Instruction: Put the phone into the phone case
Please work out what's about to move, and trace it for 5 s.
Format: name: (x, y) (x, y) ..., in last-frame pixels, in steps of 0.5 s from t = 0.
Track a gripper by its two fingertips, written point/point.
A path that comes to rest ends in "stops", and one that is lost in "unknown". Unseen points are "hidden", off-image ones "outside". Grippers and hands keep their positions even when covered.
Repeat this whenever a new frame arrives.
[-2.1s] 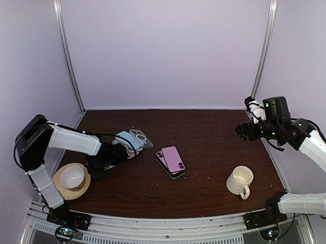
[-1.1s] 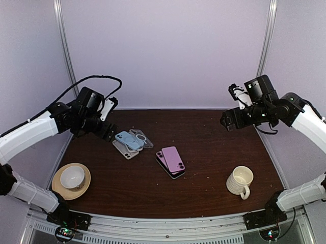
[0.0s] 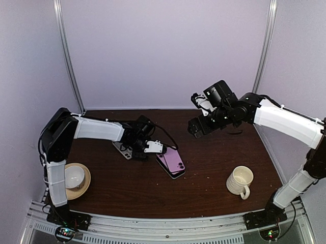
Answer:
clear phone case with white ring: hidden hidden hidden hidden (147, 76) (153, 78) (161, 85) (181, 115) (185, 136) (178, 121) (167, 93)
robot's left gripper: (147, 146)/(145, 158) (148, 140)/(146, 152) (149, 141)/(149, 143) (146, 117)/(147, 119) (134, 65)/(136, 66) (142, 69)/(143, 70) (140, 71)/(144, 75) (140, 106)/(146, 126) (168, 135)/(171, 149) (167, 135)/(168, 136) (157, 105)/(158, 105)
robot's right gripper: (189, 130)/(207, 122) (190, 129)/(208, 120) (189, 130)/(206, 121) (192, 126)/(210, 117) (185, 106)/(201, 99) (170, 89)/(178, 87) (175, 91)/(176, 91) (200, 117)/(200, 116) (198, 128)/(198, 127) (193, 129)/(195, 114) (179, 105)/(191, 103)

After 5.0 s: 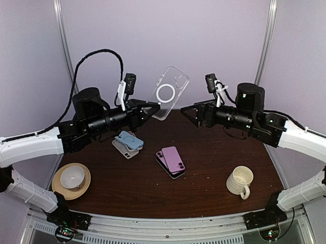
clear phone case with white ring: (167, 93) (165, 92) (164, 94) (161, 126) (158, 158) (156, 186) (160, 193) stops
robot's left gripper: (158, 105)/(159, 106) (156, 104)/(157, 105) (154, 107)/(159, 109) (118, 127)/(135, 140) (102, 140)/(119, 152) (100, 142)/(117, 153) stops
robot's right gripper: (181, 109)/(194, 106) (174, 89)/(179, 90) (169, 96)/(169, 96) (177, 120)/(177, 120) (163, 167)/(163, 167) (160, 186)/(160, 186) (160, 190)/(168, 192) (161, 190)/(172, 191) (163, 154)/(184, 150) (162, 155)/(181, 151) (163, 159)/(182, 154)

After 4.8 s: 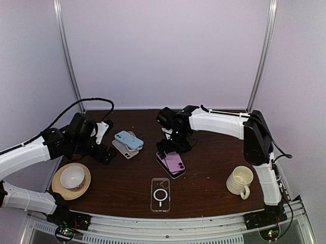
pink phone with black screen: (173, 159) (173, 159) (173, 160) (172, 159) (164, 147) (163, 134) (160, 133) (164, 127) (175, 117) (175, 116) (174, 113)
robot's left gripper: (99, 143)/(116, 154) (100, 143)/(117, 154) (100, 143)/(117, 155) (109, 143)/(125, 152) (138, 132)/(150, 135) (150, 125)/(156, 127) (153, 129)/(154, 129) (160, 122)/(160, 124) (170, 119)/(171, 121) stops
robot's right gripper: (162, 157)/(181, 153) (165, 161)/(181, 157) (166, 161)/(180, 157) (164, 161)/(177, 155) (159, 153)/(170, 144) (156, 139)/(168, 129) (158, 132)/(170, 122) (184, 86)/(201, 86) (171, 104)/(188, 114) (170, 111)/(178, 118) (172, 111)/(175, 114)

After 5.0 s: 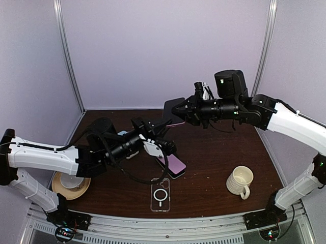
pink phone with black screen: (174, 112) (177, 110) (177, 78) (169, 66) (167, 66) (168, 78) (161, 85) (162, 87) (162, 88) (163, 90) (175, 114)
robot's left gripper: (170, 120)/(170, 122) (157, 110)/(166, 138) (135, 78)/(138, 86) (155, 87)/(154, 92) (162, 88)/(162, 90) (163, 96)/(164, 97) (154, 103)/(156, 103) (154, 105)/(156, 106) (155, 105)/(157, 106) (156, 106)/(158, 107) (142, 124)/(154, 134)
robot's right gripper: (172, 111)/(175, 114) (176, 109)/(177, 109) (178, 75)/(178, 75) (167, 67)/(167, 67) (166, 66)/(166, 66) (166, 74)/(181, 77) (155, 90)/(178, 89) (151, 86)/(174, 85) (149, 88)/(173, 87) (152, 88)/(169, 87) (163, 114)/(180, 111)

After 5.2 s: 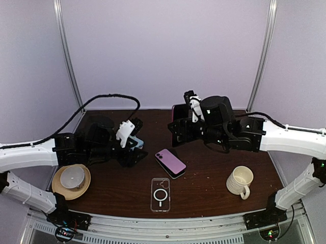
clear phone case with white ring: (160, 195) (160, 195) (162, 195) (165, 195) (169, 195) stops
pink phone with black screen: (180, 125) (186, 147) (185, 151) (174, 161) (164, 170) (166, 183) (168, 191) (168, 193) stops
robot's left gripper: (137, 144)/(147, 154) (135, 193)/(139, 205) (157, 204)/(158, 215) (162, 175)/(165, 191) (116, 147)/(132, 152) stops
robot's right gripper: (169, 125)/(186, 122) (177, 149)/(192, 146) (186, 144)/(201, 141) (187, 139)/(203, 135) (155, 179)/(168, 168) (157, 192)/(169, 180) (160, 195)/(173, 183) (159, 195)/(172, 184) (161, 194)/(176, 184) (161, 195)/(175, 186) (161, 197)/(174, 188)

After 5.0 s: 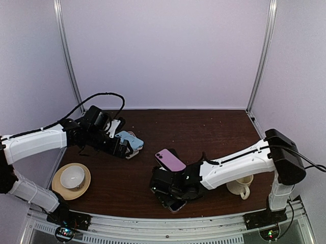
robot's right gripper: (161, 197)/(174, 188) (161, 198)/(174, 188) (161, 198)/(176, 187) (162, 196)/(175, 185) (178, 197)/(183, 194) (179, 200)/(180, 200) (180, 200)/(184, 197) (178, 195)/(184, 192) (180, 200)/(182, 198) (180, 200)/(183, 197) (168, 199)/(173, 195)

